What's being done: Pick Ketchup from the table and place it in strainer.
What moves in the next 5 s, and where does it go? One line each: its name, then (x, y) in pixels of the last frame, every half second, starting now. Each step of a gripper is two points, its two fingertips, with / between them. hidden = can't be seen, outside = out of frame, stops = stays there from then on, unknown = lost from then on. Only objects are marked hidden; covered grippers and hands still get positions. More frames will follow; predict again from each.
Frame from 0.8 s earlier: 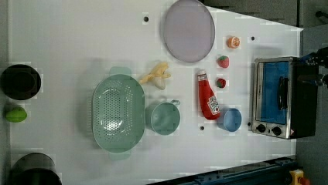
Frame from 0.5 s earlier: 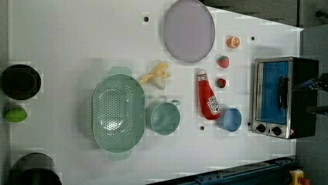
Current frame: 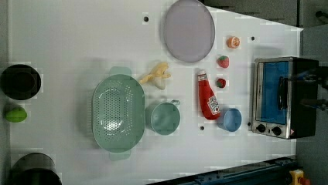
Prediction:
red ketchup bottle: (208, 98) (208, 98) (208, 98) (208, 97) (207, 96) (208, 95) (213, 95) (219, 90) (215, 92) (155, 118) (123, 125)
black robot gripper: (288, 79)/(300, 102) (244, 93)/(262, 103) (229, 97)/(243, 101) (218, 99)/(230, 101) (208, 100)/(221, 102) (201, 101)/(214, 102) (205, 101)/(219, 102) (210, 99)/(226, 101) (204, 102)/(222, 106) (144, 127)/(161, 131) (111, 132)/(128, 134)

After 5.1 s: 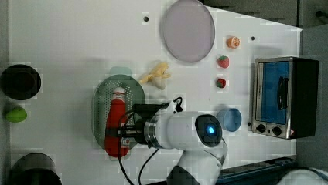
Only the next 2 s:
red ketchup bottle: (117, 125) (115, 118) stops
black robot gripper: (106, 132)/(123, 133) (121, 123)/(138, 126) (180, 108)/(204, 122) (250, 90)/(267, 112) (289, 81)/(299, 106)

